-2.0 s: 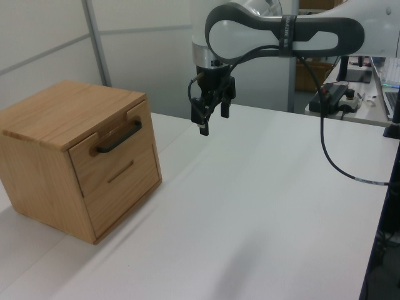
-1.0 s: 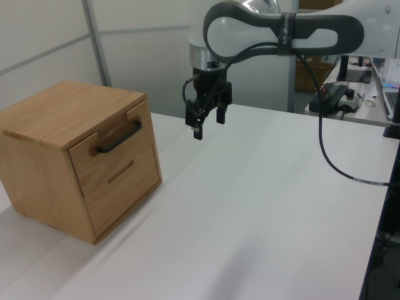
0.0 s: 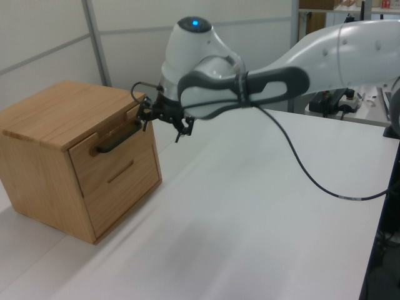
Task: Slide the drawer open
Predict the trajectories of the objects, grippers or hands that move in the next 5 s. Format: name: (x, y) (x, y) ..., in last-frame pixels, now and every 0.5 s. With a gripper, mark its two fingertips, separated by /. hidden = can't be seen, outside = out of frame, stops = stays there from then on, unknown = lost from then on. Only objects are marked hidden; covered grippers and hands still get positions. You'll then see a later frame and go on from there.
wooden drawer with black handle: (83, 136) (83, 136) (84, 136) (87, 137) (96, 140) (109, 144) (124, 148) (134, 151) (141, 153) (148, 155) (148, 155)
gripper: (177, 139)/(147, 129) (153, 137)/(127, 123) (140, 142)/(125, 135) (131, 142)/(129, 141) (136, 148)/(134, 147) (153, 155)/(151, 154) (169, 160)/(167, 159) (181, 163)/(179, 162) (189, 164)/(187, 163) (196, 166)/(194, 165) (212, 174)/(194, 166)

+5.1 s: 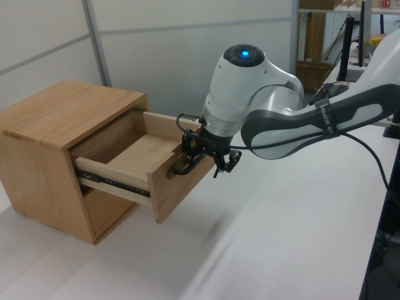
gripper: (214, 174)/(193, 164) (222, 164)/(189, 151) (231, 148)/(194, 147) (242, 141)/(217, 157) (242, 141)/(224, 158) (235, 135)/(218, 153) (231, 132)/(214, 149) (229, 133)/(211, 150) (231, 134)/(213, 152) (230, 132)/(213, 150) (231, 131)/(214, 148)

